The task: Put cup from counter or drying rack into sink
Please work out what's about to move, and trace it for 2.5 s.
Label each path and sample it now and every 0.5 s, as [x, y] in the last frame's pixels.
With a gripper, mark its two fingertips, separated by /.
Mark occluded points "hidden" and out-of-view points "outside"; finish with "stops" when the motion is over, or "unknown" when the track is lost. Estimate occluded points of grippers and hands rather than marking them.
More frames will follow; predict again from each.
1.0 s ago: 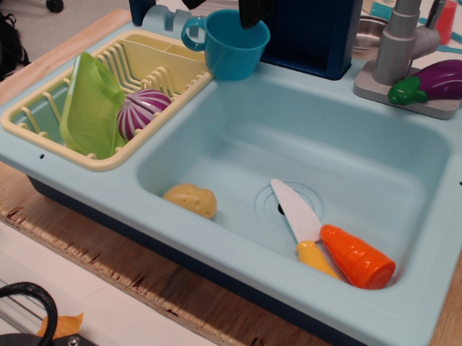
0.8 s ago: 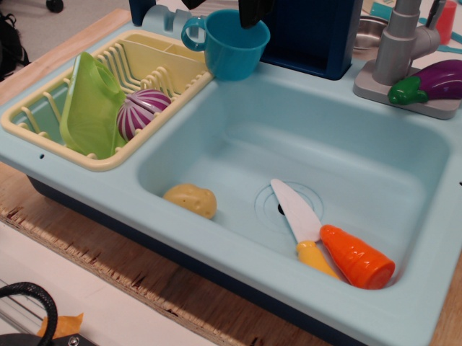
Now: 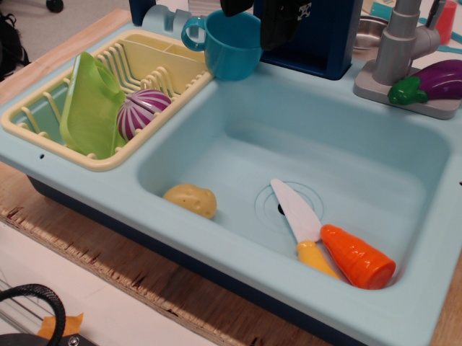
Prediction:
teal plastic cup: [231, 44] [231, 44] [231, 44] [242, 56] [253, 67] [276, 113]
black robot gripper: [229, 14]/[268, 49] [229, 38]/[261, 69] [228, 55]/[253, 82] [248, 71]/[267, 93] [268, 88]/[282, 103] [291, 133]/[308, 148]

